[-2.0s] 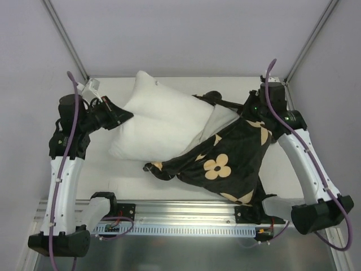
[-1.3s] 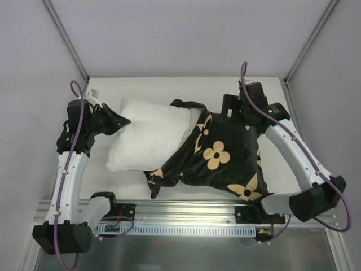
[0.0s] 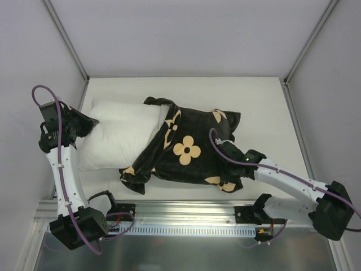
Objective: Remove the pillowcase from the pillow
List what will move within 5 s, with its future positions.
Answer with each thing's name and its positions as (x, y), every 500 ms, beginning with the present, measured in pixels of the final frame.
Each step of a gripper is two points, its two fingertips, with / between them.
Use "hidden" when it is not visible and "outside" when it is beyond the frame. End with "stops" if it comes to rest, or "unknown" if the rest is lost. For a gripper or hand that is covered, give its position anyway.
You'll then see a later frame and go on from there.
white pillow: (141, 140) (145, 133) (139, 138) (138, 138) (138, 138) (140, 136) (143, 133) (141, 133) (140, 133) (145, 128) (163, 112)
black floral pillowcase: (186, 147) (205, 136) (216, 145) (208, 149) (208, 150) (215, 148) (229, 146) (230, 150) (227, 151) (229, 150) (238, 145)
robot's left gripper: (96, 121)/(96, 121) (97, 117)/(97, 117) (89, 111)/(89, 111) (92, 113)/(92, 113) (94, 116)/(94, 115) (97, 117)/(97, 117) (88, 110)/(88, 110) (87, 112)/(87, 112) (87, 112)/(87, 112) (88, 112)/(88, 112) (92, 103)/(92, 103)
robot's right gripper: (221, 179)/(224, 179) (263, 142)/(263, 142) (282, 151)/(282, 151) (241, 121)/(262, 127) (210, 113)/(224, 121) (229, 116)/(229, 116) (297, 112)/(297, 112) (270, 111)/(285, 123) (200, 117)/(221, 116) (194, 112)/(195, 112) (263, 104)/(263, 104)

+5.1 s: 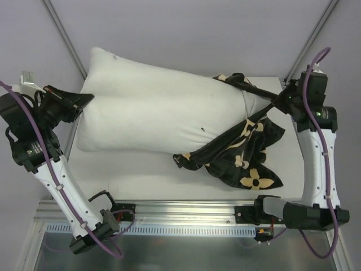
white pillow: (166, 108) (165, 130) (163, 134) (163, 134) (166, 131) (167, 125) (149, 124) (161, 143) (162, 145) (162, 145) (157, 143)
black floral pillowcase: (240, 145) (237, 159) (236, 158) (235, 157) (232, 155) (229, 152) (222, 145) (232, 147) (234, 147) (234, 147) (231, 145)
robot's left gripper: (90, 95)/(90, 95) (96, 109)/(96, 109) (100, 117)/(112, 104) (154, 150)/(173, 154) (172, 150)/(172, 150) (166, 136)/(166, 136) (146, 125)/(146, 125) (109, 109)/(109, 109) (147, 122)/(166, 123) (176, 132)/(194, 139) (179, 129)/(179, 129)
robot's right gripper: (274, 100)/(274, 100) (261, 116)/(261, 116) (225, 120)/(245, 124) (226, 164)/(246, 163) (218, 181)/(238, 178) (220, 184)/(228, 183) (217, 173)/(217, 173) (248, 169)/(248, 170) (245, 165)/(249, 166) (240, 165)/(254, 168) (235, 165)/(255, 168)

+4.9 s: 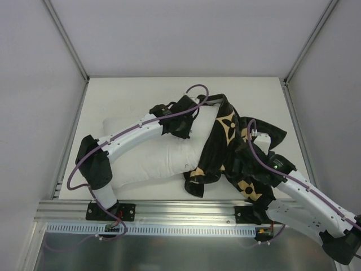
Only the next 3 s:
white pillow: (162, 145) (145, 140) (147, 140) (143, 141) (125, 136) (124, 127) (130, 129)
black floral pillowcase: (234, 147) (224, 139) (227, 138) (234, 140) (253, 149) (278, 148) (259, 147)
robot's left gripper: (185, 135)/(185, 135) (164, 123)/(164, 123) (164, 125)/(164, 125) (137, 116)/(137, 116) (115, 115)/(115, 115) (117, 110)/(123, 106) (118, 111)/(136, 104)
robot's right gripper: (238, 165)/(258, 169) (218, 172)/(238, 168) (226, 165)/(226, 165) (270, 140)/(271, 140) (298, 142)/(298, 142) (295, 105)/(296, 105) (248, 116)/(269, 122)

